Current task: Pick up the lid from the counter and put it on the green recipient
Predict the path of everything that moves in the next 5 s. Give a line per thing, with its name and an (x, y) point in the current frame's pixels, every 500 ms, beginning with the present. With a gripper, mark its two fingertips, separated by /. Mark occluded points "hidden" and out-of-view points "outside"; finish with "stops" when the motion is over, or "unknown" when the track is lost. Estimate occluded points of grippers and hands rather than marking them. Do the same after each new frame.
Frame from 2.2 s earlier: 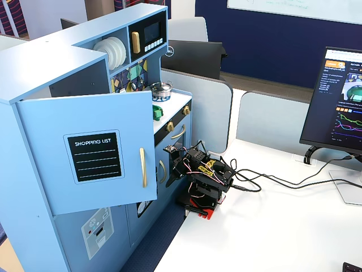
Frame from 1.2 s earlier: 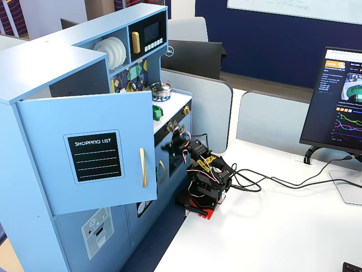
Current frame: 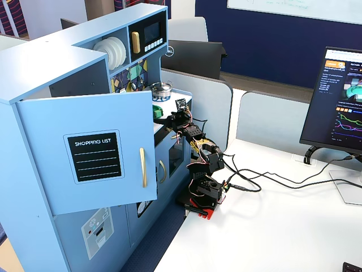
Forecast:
green toy pot: (150, 112) (150, 112) (150, 112) (150, 111) (150, 110) (149, 105) (144, 100) (132, 94) (124, 96) hidden hidden
black robot gripper: (152, 120)/(160, 121) (149, 118)/(158, 117) (147, 116)/(156, 113) (147, 115)/(154, 113) (149, 114)/(153, 111) (148, 110)/(152, 108) (145, 106)/(149, 104) (140, 101)/(143, 99) (134, 103)/(137, 100) (132, 110)/(135, 108) (131, 114)/(135, 112)

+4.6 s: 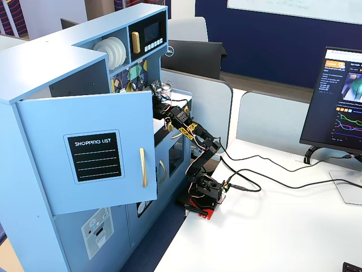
black robot gripper: (131, 112)/(135, 109) (131, 115)/(135, 113) (131, 118)/(134, 115) (129, 121)/(134, 116) (129, 122)/(134, 116) (130, 121)/(135, 115) (134, 121)/(139, 115) (143, 134)/(148, 130) (152, 151)/(157, 149) (162, 168)/(165, 167) (169, 182)/(172, 182)

